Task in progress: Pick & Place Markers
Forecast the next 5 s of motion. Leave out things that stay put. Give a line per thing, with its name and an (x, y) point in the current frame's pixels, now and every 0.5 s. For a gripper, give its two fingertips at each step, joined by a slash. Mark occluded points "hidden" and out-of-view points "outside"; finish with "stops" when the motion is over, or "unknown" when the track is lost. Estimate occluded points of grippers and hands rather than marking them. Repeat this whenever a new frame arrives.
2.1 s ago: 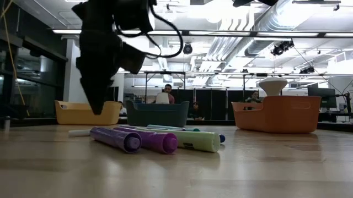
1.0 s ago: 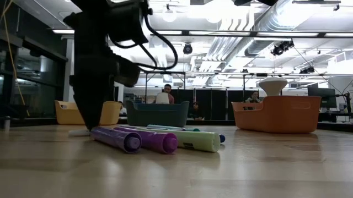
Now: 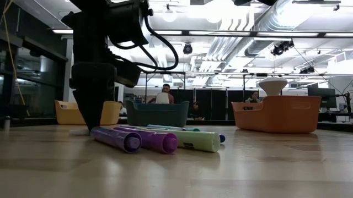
white marker with black cap: (104, 132) (105, 131) (106, 130) (103, 129) (95, 128) (89, 127) (85, 126) (81, 126) (83, 126) (86, 126) (87, 127)
robot's left gripper: (96, 139)/(96, 139) (97, 137)/(97, 137) (94, 115)/(94, 115) (82, 84)/(82, 84) (82, 88)/(82, 88) (78, 113)/(83, 115) (84, 118)/(89, 122) (71, 136)/(78, 137) (71, 138)/(76, 140) (73, 139)/(76, 140) (74, 140)/(76, 141)

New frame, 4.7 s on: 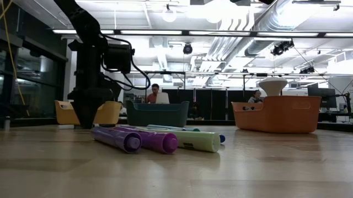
white marker with black cap: (87, 127) (87, 127) (87, 127) (85, 126) (83, 119) (87, 103) (96, 95) (95, 94) hidden hidden hidden
robot's left gripper: (73, 139)/(76, 141) (75, 140)/(75, 141) (74, 140)/(74, 141) (79, 132)/(79, 132) (72, 130)/(72, 130) (86, 105)/(86, 106) (94, 96)/(94, 96) (94, 97)/(94, 97) (92, 103)/(92, 104) (99, 109)/(98, 109) (96, 109)/(94, 109)

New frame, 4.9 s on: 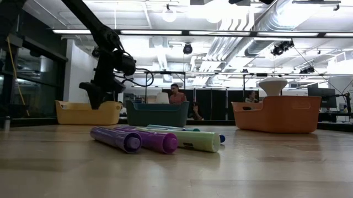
robot's left gripper: (97, 109)/(95, 110) (92, 103)/(90, 104) (108, 82)/(108, 82) (115, 53)/(115, 51) (96, 51)/(94, 49) (95, 69)/(88, 67) (101, 97)/(89, 97) (112, 110)/(81, 114) (114, 131)/(84, 138) (101, 141)/(78, 145) (83, 161)/(71, 163)

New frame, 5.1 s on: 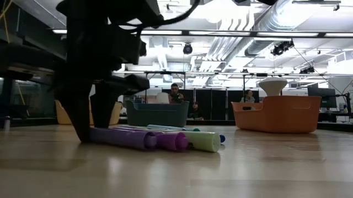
lavender highlighter: (122, 138) (134, 128) (143, 84) (215, 23) hidden hidden hidden hidden hidden hidden hidden
magenta-purple highlighter: (149, 139) (162, 135) (163, 135) (158, 136) stops
pale yellow highlighter: (179, 139) (190, 135) stops
white marker with blue cap: (197, 136) (223, 135) (255, 132) (266, 131) stops
teal marker: (170, 129) (184, 129) (192, 129) stops
robot's left gripper: (86, 158)/(74, 160) (103, 129)/(95, 128) (103, 90)/(95, 87) (186, 44)/(183, 40) (237, 8)/(237, 3) (243, 0)/outside outside outside outside outside (204, 23)/(206, 12)
robot's right gripper: outside/(235, 11) outside/(239, 13) (258, 4)/(258, 19) (269, 26)/(267, 46) (247, 5)/(250, 23) outside outside outside outside outside outside

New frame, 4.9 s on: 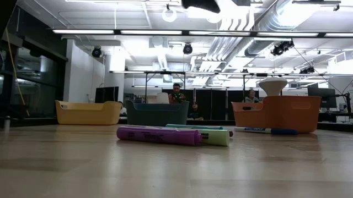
lavender highlighter: hidden hidden (260, 56) (267, 78) hidden hidden hidden hidden hidden hidden hidden
robot's left gripper: (219, 12)/outside (182, 29)/(181, 22) (175, 54)/(174, 48) (165, 53)/(164, 46) (160, 46)/(158, 38) (160, 44)/(157, 36) (159, 43)/(156, 35) (159, 44)/(157, 35) (158, 46)/(156, 37) (155, 53)/(153, 45) (155, 53)/(153, 44)
robot's right gripper: outside (236, 9)/(237, 12) (242, 60)/(244, 62) (258, 89)/(260, 90) (258, 114)/(261, 114) (258, 121)/(266, 121) (252, 109)/(260, 110) (232, 80)/(239, 84) (208, 51)/(213, 58) (230, 55)/(235, 63) (285, 99)/(292, 101)

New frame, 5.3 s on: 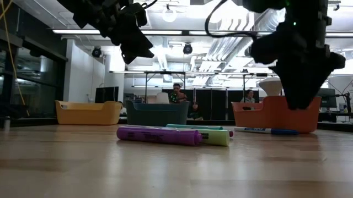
white marker with blue cap: (266, 131) (266, 131) (266, 131) (265, 131) (264, 131) (262, 131) (260, 130) (259, 129) (260, 129) (259, 116) (248, 76)
robot's left gripper: (153, 55)/(152, 46) (151, 57)/(149, 48) (149, 58)/(148, 49) (149, 58)/(148, 49) (147, 60)/(146, 51) (147, 60)/(146, 51) (147, 60)/(146, 51) (147, 60)/(146, 51) (147, 60)/(145, 51) (147, 60)/(145, 51) (152, 54)/(151, 45)
robot's right gripper: (291, 122)/(300, 121) (284, 132)/(294, 128) (282, 144)/(295, 140) (276, 148)/(289, 144) (270, 148)/(281, 145) (274, 149)/(280, 148) (277, 149)/(278, 149) (276, 146)/(277, 146) (277, 142)/(278, 142) (275, 130)/(276, 130) (260, 91)/(261, 92)

